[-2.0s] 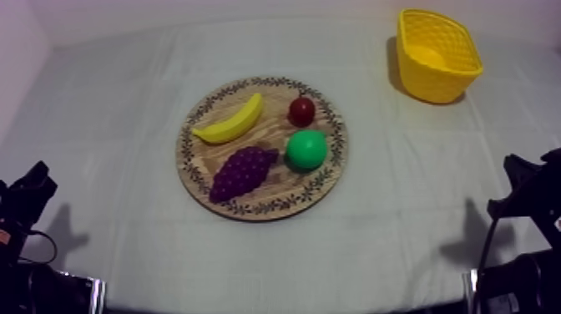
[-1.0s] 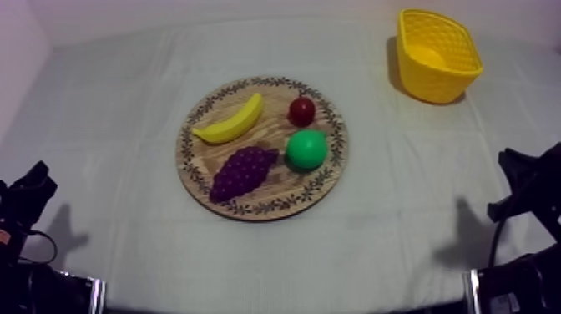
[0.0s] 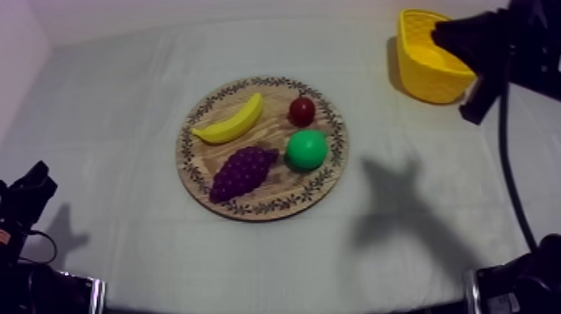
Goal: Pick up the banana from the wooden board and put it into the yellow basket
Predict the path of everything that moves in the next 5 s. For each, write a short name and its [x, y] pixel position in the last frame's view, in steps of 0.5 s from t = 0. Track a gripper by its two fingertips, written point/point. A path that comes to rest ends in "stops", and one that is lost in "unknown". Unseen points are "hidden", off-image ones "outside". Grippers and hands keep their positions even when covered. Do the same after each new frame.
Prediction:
robot's right gripper: [435, 39]/[437, 35] [348, 14]/[349, 8] [289, 29]/[288, 23] [284, 79]/[281, 70] [298, 126]/[271, 80] [272, 129]/[246, 81] [258, 135]/[235, 93] [251, 130]/[229, 90] [259, 143]/[237, 103] [254, 135]/[236, 102] [254, 129]/[241, 103]

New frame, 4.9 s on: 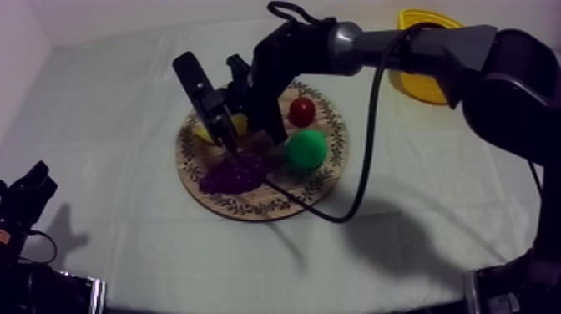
yellow banana: [231, 125] [231, 125] [231, 121] [233, 109] [285, 69] [369, 14] [436, 2] [444, 24] [441, 47] [440, 61] [440, 67]
robot's right gripper: [252, 128]/[240, 102] [257, 135]/[237, 94] [253, 133]/[239, 104] [248, 123]/[240, 103] [284, 81]/[277, 59] [378, 23]/outside [445, 16]/outside [449, 35]/[452, 18] [441, 53]/[444, 34] [445, 34]/[448, 29] [504, 30]/[505, 30]

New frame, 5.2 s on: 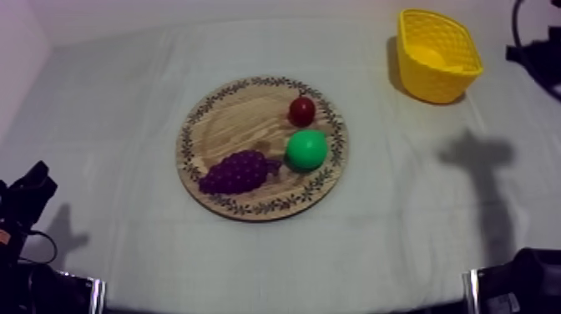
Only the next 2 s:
robot's right gripper: [519, 54]/[520, 54] [508, 144]/[509, 144] [507, 162]/[508, 161] stops

